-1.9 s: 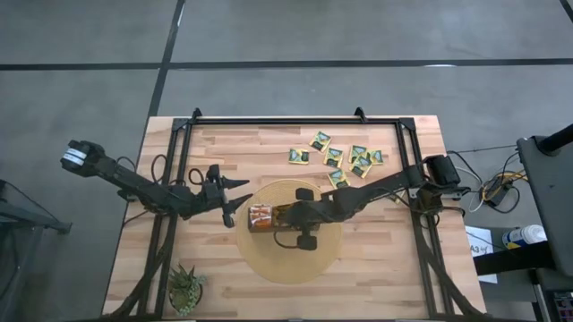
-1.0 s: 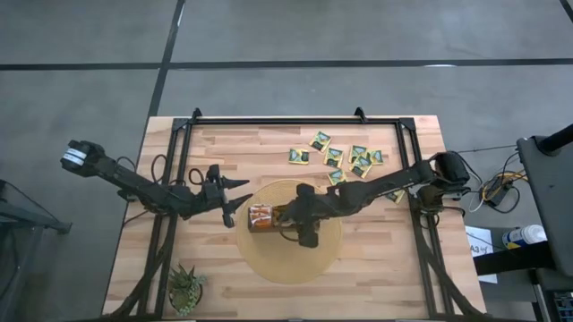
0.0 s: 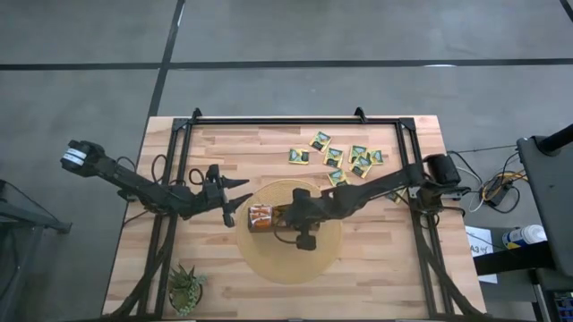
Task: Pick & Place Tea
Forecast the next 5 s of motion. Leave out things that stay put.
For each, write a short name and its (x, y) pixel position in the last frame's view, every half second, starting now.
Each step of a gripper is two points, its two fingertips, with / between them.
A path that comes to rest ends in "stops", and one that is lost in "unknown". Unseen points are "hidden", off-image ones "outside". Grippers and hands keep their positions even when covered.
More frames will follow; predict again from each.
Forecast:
wooden tea organizer box: (284, 217) (284, 217) (285, 217) (292, 215) (289, 210) stops
yellow tea packet: (281, 215) (285, 214) (286, 214) (293, 212) (289, 207) stops
robot's left gripper: (249, 181)/(252, 193) (249, 182)/(253, 193) (249, 181)/(252, 193) (249, 181)/(253, 193) (249, 182)/(253, 193) (249, 182)/(253, 193) (249, 182)/(253, 193) (250, 182)/(253, 194) (254, 159)/(258, 168) (254, 152)/(257, 161) (254, 153)/(258, 162)
robot's right gripper: (287, 225)/(287, 225) (302, 231)/(302, 231) (308, 232)/(309, 223) (309, 226)/(309, 223) (307, 222)/(307, 221) (308, 220)/(308, 217) (315, 215)/(315, 204) (344, 189)/(348, 179) (359, 178)/(364, 170) stops

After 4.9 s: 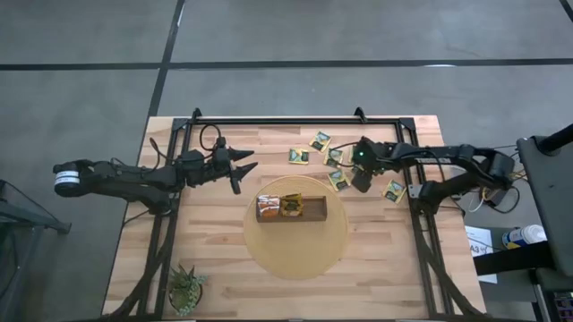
green and yellow tea packet: (361, 166) hidden hidden hidden hidden (352, 171) (351, 171) (346, 169) (344, 168) (345, 170) (337, 182)
robot's right gripper: (358, 174)/(363, 167) (355, 172)/(358, 168) (349, 169)/(349, 169) (346, 171)/(346, 171) (350, 179)/(352, 172) (355, 181)/(359, 171) (354, 177)/(358, 167) (352, 177)/(356, 169) (352, 172)/(352, 171) (343, 174)/(344, 173) (335, 188)/(336, 187)

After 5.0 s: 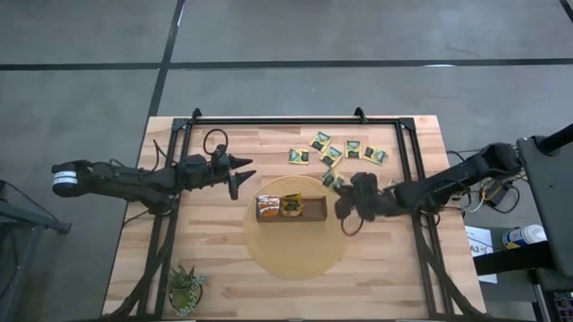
green and yellow tea packet: (337, 182) (315, 192) (311, 196) (312, 198) stops
robot's left gripper: (252, 162)/(256, 171) (252, 163)/(255, 172) (248, 161)/(251, 170) (246, 161)/(249, 171) (246, 161)/(249, 171) (246, 161)/(249, 171) (246, 162)/(249, 172) (245, 161)/(248, 171) (239, 153)/(242, 164) (237, 148)/(242, 159) (237, 146)/(242, 156)
robot's right gripper: (335, 188)/(336, 187) (317, 197)/(319, 196) (308, 202)/(309, 202) (312, 204)/(313, 204) (312, 204)/(318, 203) (309, 204)/(321, 201) (313, 206)/(323, 196) (316, 202)/(320, 189) (312, 203)/(313, 192) (308, 201)/(309, 198) (309, 199)/(309, 199)

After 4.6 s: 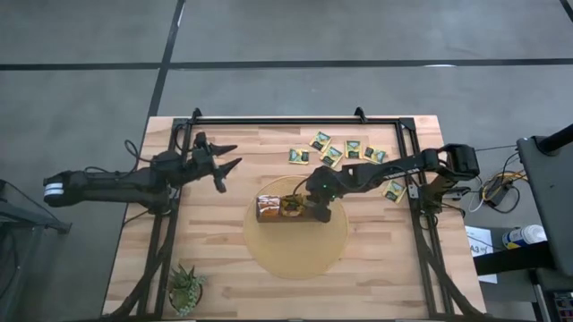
green and yellow tea packet: hidden hidden hidden hidden hidden hidden hidden (333, 179) (333, 178) (331, 166) (324, 147)
robot's right gripper: (309, 200)/(309, 199) (310, 199)/(310, 198) (311, 197)/(311, 197) (312, 200)/(312, 196) (316, 198)/(317, 189) (329, 191)/(331, 181) (339, 186)/(341, 176) (340, 186)/(341, 176) (338, 190)/(338, 181) (336, 177)/(337, 177) (330, 155)/(330, 155)

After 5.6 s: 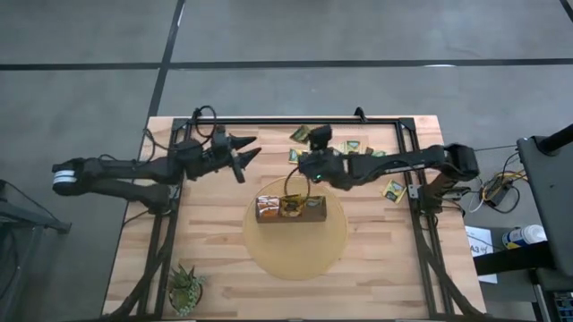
green and yellow tea packet: (302, 134) (294, 137) (291, 140) (292, 142) (275, 137) (261, 136) (268, 137) (274, 137) (276, 139) (283, 148) (302, 179)
robot's left gripper: (256, 139)/(260, 148) (281, 139)/(286, 149) (288, 136)/(293, 145) (286, 138)/(287, 139) (270, 135)/(271, 135) (254, 137)/(254, 137) (263, 135)/(263, 136) (269, 138)/(269, 139) (273, 140)/(274, 144) (269, 134)/(275, 151) (246, 123)/(258, 137)
robot's right gripper: (311, 138)/(311, 138) (303, 138)/(303, 138) (301, 142)/(301, 142) (300, 144)/(300, 144) (301, 166)/(302, 155) (293, 143)/(294, 129) (284, 141)/(283, 129) (278, 137)/(278, 131) (277, 136)/(277, 136) (280, 141)/(280, 141) (310, 178)/(310, 178)

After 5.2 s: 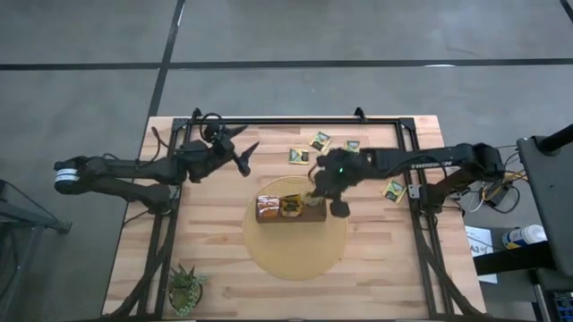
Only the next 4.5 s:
green and yellow tea packet: hidden (331, 156) (331, 156) (331, 156) (331, 156) hidden (331, 156) (331, 155) (329, 152) (318, 138)
robot's left gripper: (247, 126)/(259, 141) (247, 130)/(258, 144) (247, 131)/(258, 145) (247, 132)/(258, 147) stops
robot's right gripper: (312, 196)/(312, 196) (314, 204)/(314, 204) (316, 201)/(316, 201) (316, 201)/(316, 197) (320, 192)/(320, 181) (333, 165)/(336, 155) (338, 161)/(340, 152) (330, 161)/(333, 152) (331, 161)/(334, 156) (319, 141)/(319, 140)

